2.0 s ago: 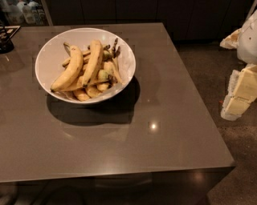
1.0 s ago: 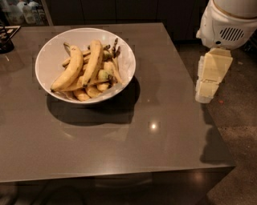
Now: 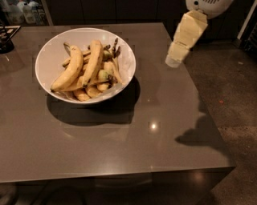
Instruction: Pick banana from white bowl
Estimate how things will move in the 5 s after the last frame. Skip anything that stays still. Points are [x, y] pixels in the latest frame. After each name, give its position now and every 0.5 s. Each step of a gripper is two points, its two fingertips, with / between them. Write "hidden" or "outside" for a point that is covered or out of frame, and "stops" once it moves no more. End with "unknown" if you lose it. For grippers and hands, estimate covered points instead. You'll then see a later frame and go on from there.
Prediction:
robot gripper: [171, 65]/[179, 17] [167, 60]/[176, 13] [153, 50]/[164, 6] [139, 41]/[151, 1] [120, 38]/[135, 1] [97, 39]/[118, 3] [84, 40]/[119, 6] [76, 42]/[125, 10] [72, 45]/[115, 18] [73, 49]/[104, 28] [77, 52]/[105, 34]

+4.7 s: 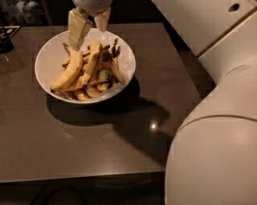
yellow banana: [93, 63] [93, 63] [93, 63] [93, 63] [94, 62] [94, 62] [94, 61] [93, 59] [93, 56] [93, 55] [95, 55]
robot gripper: [75, 49]/[103, 31] [78, 53]/[106, 36] [82, 55]/[108, 41] [83, 59]/[108, 45] [85, 59]/[107, 46] [87, 57]/[104, 47] [87, 56]/[102, 47] [86, 52]/[99, 43] [86, 48]/[97, 40] [85, 47]/[96, 40] [89, 48]/[99, 40]

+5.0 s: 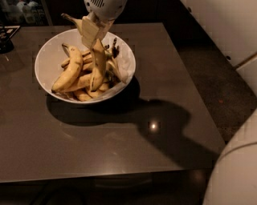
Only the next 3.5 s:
yellow banana: [95, 55] [98, 57] [100, 58] [98, 57] [100, 57] [106, 60] [114, 67] [117, 73]
robot gripper: [89, 48]/[99, 40] [93, 51]/[103, 44] [96, 53]/[106, 46] [93, 50]/[104, 43] [97, 51]/[108, 43] [103, 54]/[114, 47] [112, 62]/[123, 54] [115, 68]/[127, 60]

